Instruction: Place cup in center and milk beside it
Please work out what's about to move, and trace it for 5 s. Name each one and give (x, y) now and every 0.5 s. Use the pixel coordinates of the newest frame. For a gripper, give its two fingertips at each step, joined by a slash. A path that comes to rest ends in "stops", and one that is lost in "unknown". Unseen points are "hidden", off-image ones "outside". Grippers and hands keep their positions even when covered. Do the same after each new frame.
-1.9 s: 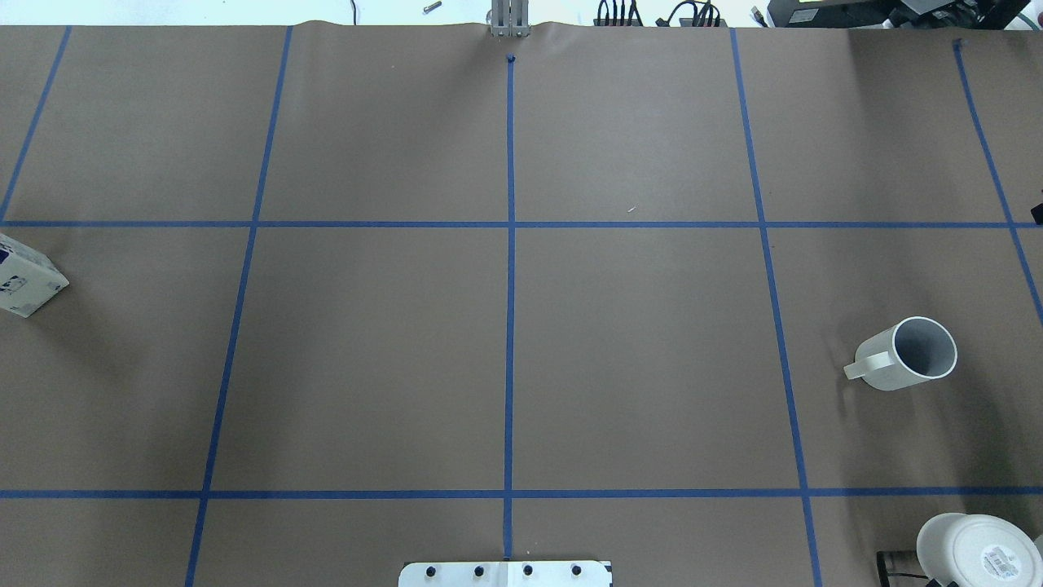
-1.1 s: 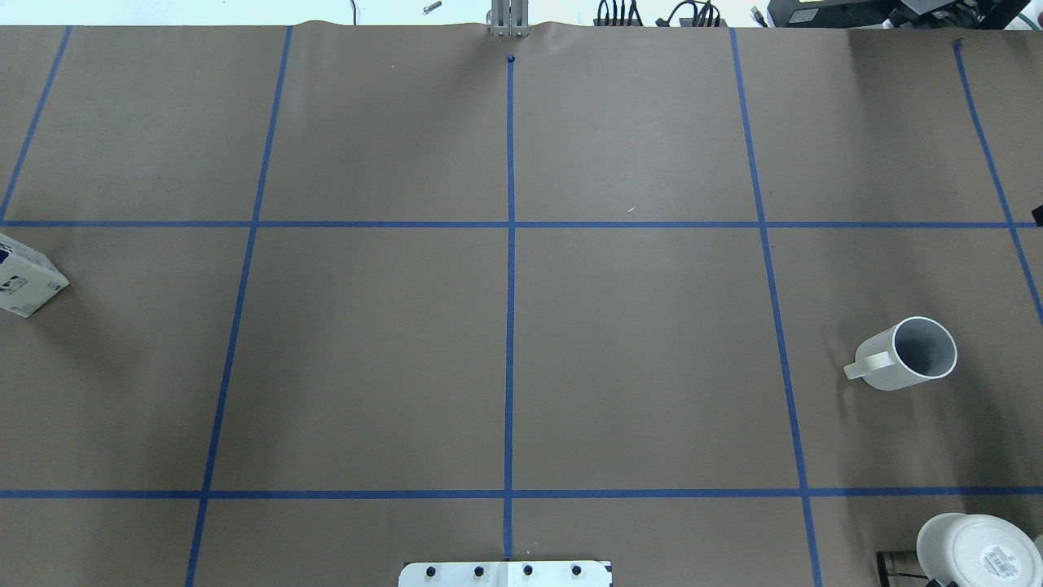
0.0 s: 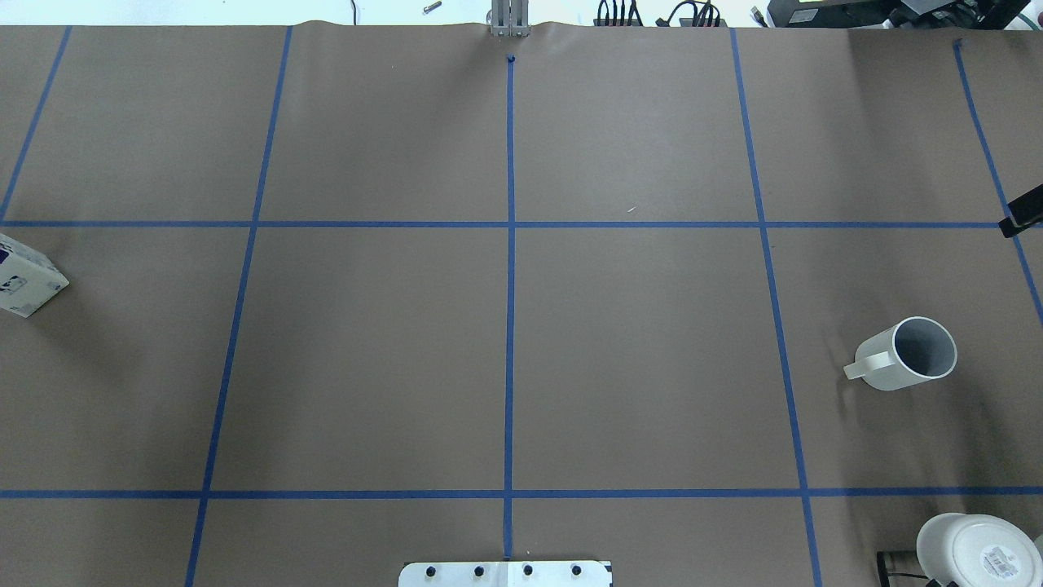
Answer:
white mug: (904, 354) (904, 354) (904, 354) (904, 354) (904, 354) (901, 351) (847, 317) (717, 250) (579, 199) (527, 187) (514, 189)
robot's right gripper: (1006, 232)/outside (964, 255)/(1028, 243) (947, 304)/(1007, 290) (929, 340)/(987, 322) (925, 349)/(977, 332) (930, 347)/(954, 340) (900, 320)/(902, 319) (743, 225)/(746, 224) (606, 179)/(608, 178) (552, 169)/(554, 168) (540, 176)/(542, 175)

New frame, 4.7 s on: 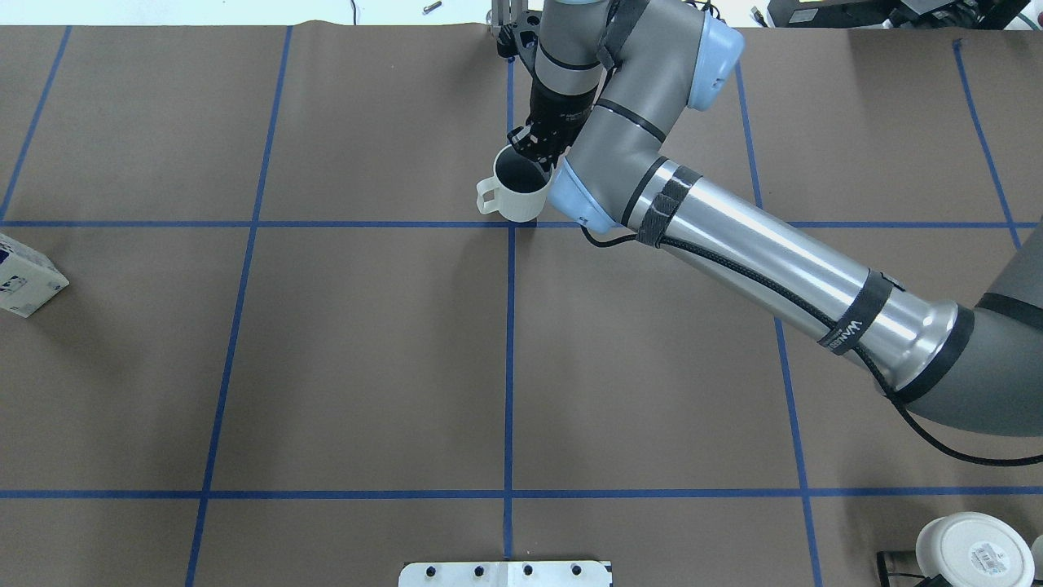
robot's right gripper: (546, 168)/(549, 167) (538, 182)/(540, 181) (533, 186)/(536, 185) (511, 166)/(557, 148) (554, 152)/(606, 133) (578, 157)/(630, 138) (587, 161)/(639, 143) (679, 143)/(733, 130) (864, 125)/(925, 118) (920, 141)/(983, 136) (921, 143)/(984, 137)

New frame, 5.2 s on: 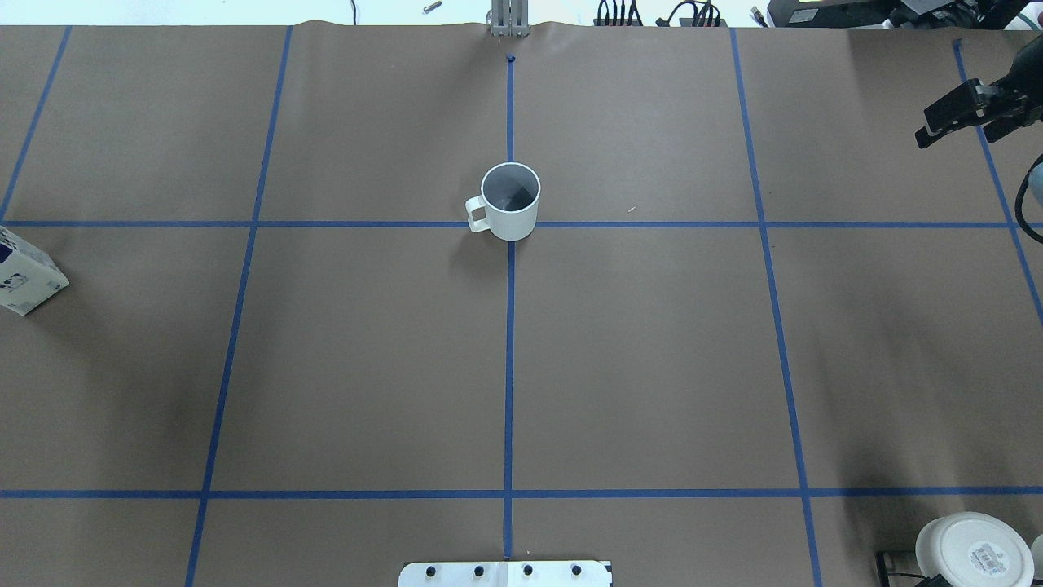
blue and white milk carton: (16, 267) (51, 203) (188, 187) (337, 175) (392, 188) (410, 211) (426, 229) (434, 234) stops
robot's left gripper: outside outside (174, 114)/(209, 98) (322, 117)/(359, 105) (374, 177)/(410, 170) (391, 189)/(426, 187) (404, 200)/(439, 199) (410, 206)/(448, 205) (395, 199)/(465, 197) (302, 150)/(375, 145) (75, 108)/(152, 118)
robot's right gripper: (921, 143)/(984, 137) (921, 144)/(984, 138) (926, 147)/(990, 142) (935, 147)/(1000, 142) (942, 143)/(1008, 138) (942, 142)/(1008, 137) (942, 142)/(1008, 137) (943, 142)/(1009, 137) (942, 141)/(1008, 136) (947, 144)/(1013, 139) (973, 159)/(1040, 156)

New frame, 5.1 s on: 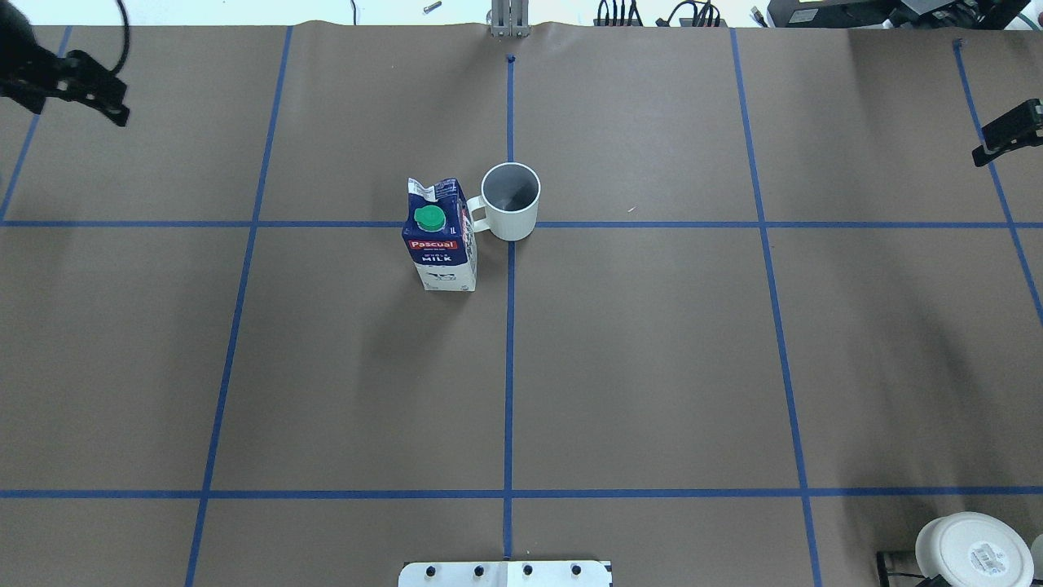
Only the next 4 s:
robot's left gripper: (41, 107)/(119, 119) outside outside outside outside outside outside outside outside
robot's right gripper: (979, 161)/outside (1020, 166)/outside outside outside outside stops

